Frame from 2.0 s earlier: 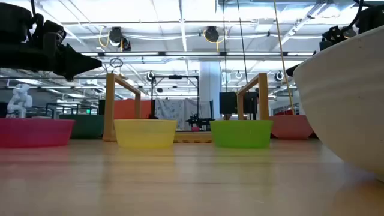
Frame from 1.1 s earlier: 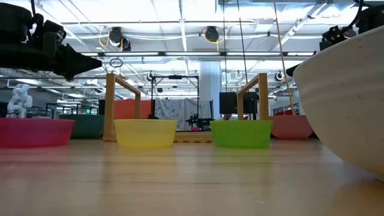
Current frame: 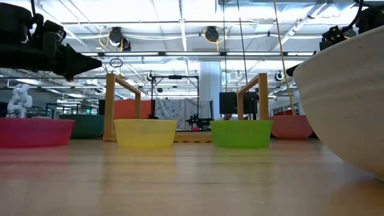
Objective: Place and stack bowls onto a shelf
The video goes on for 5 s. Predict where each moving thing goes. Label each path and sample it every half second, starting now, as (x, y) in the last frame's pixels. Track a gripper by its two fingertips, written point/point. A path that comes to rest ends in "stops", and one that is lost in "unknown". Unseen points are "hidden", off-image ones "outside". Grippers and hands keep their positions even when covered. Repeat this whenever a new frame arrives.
robot's left gripper: (103, 65)/(102, 64) (103, 65)/(102, 64) (103, 64)/(102, 63) (103, 64)/(102, 63) (103, 64)/(102, 63) (102, 53)/(102, 51) stops
robot's right gripper: (287, 78)/(288, 79) (287, 76)/(288, 78) (287, 60)/(287, 63) (304, 34)/(303, 37) (302, 46)/(301, 48) (299, 76)/(298, 75) (298, 90)/(296, 89) (293, 99)/(292, 99) (297, 105)/(296, 106) (300, 112)/(299, 112) (299, 114)/(298, 114)

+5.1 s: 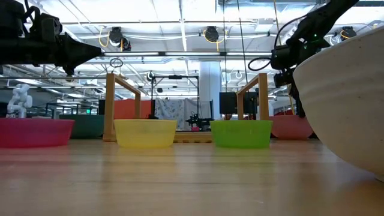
salmon red bowl: (291, 127) (295, 127) (301, 108) (294, 74) (271, 44) (226, 42) (208, 61) (212, 91) (215, 110) (223, 121) (222, 122)
robot's left gripper: (102, 52)/(102, 51) (102, 52)/(102, 51) (102, 52)/(102, 51) (102, 52)/(102, 50) (102, 52)/(102, 50) (100, 40)/(100, 38) (99, 35)/(98, 33) stops
robot's right gripper: (299, 116)/(298, 116) (301, 125)/(300, 125) (302, 107)/(302, 107) (295, 57)/(295, 57) (264, 40)/(264, 40) (217, 37)/(217, 37) (203, 58)/(203, 58) (208, 89)/(208, 89) (214, 106)/(214, 106) (219, 123)/(219, 123) (221, 124)/(221, 124)

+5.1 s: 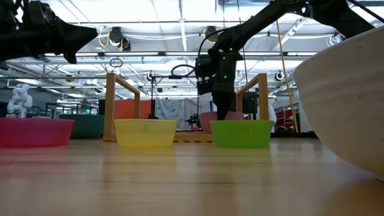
robot's left gripper: (98, 33)/(97, 31) (98, 33)/(97, 31) (98, 33)/(97, 30) (98, 31)/(97, 28) (93, 18)/(91, 14) (86, 12)/(85, 9) (70, 31)/(70, 29) (80, 54)/(80, 54) (82, 64)/(83, 63) (78, 80)/(82, 80) (62, 91)/(69, 91)
robot's right gripper: (221, 122)/(221, 122) (221, 107)/(221, 106) (220, 69)/(219, 68) (226, 41)/(226, 40) (230, 34)/(230, 34) (234, 27)/(233, 27) (245, 9)/(245, 10) (247, 7)/(246, 7) stops

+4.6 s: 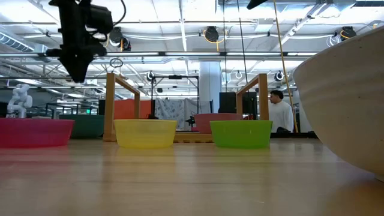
robot's left gripper: (77, 84)/(82, 84) (62, 91)/(69, 92) (56, 100)/(64, 101) (67, 111)/(75, 111) (66, 111)/(73, 111) (65, 111)/(73, 111) (56, 123)/(64, 123) (69, 105)/(76, 104) (79, 112)/(85, 111) (79, 108)/(86, 106) (59, 103)/(67, 103)

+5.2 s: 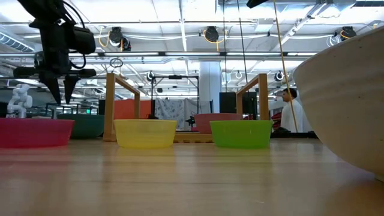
dark teal bowl: (82, 126) (82, 126) (82, 126) (83, 126) (84, 126) (87, 126) (90, 124) (94, 87) (98, 43) (118, 26) (150, 21)
robot's left gripper: (60, 105)/(68, 105) (60, 109)/(68, 109) (58, 110)/(65, 110) (68, 116)/(75, 115) (65, 121)/(72, 121) (64, 123)/(71, 123) (68, 120)/(69, 120) (70, 92)/(70, 92) (77, 46)/(78, 45) (101, 26)/(102, 26) (138, 32)/(138, 31)
robot's right gripper: (247, 6)/(246, 4) (247, 6)/(246, 4) (247, 6)/(246, 4) (248, 6)/(246, 4) (247, 6)/(246, 4) (248, 6)/(246, 4) (248, 6)/(246, 4) (248, 6)/(246, 5) (252, 9)/(252, 7) outside outside

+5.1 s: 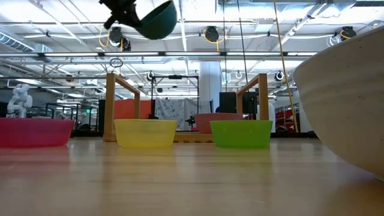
dark teal bowl: (157, 20) (176, 34) (196, 40) (209, 56) (213, 69) (214, 80) (214, 91) (213, 98) (217, 105) (221, 108) (223, 107)
robot's left gripper: (145, 29)/(145, 29) (165, 42)/(165, 42) (183, 50)/(183, 49) (196, 65)/(197, 65) (197, 71)/(197, 71) (197, 82)/(197, 82) (199, 92)/(199, 92) (198, 98)/(199, 98) (201, 110)/(201, 110) (206, 107)/(208, 107) (204, 109)/(206, 107)

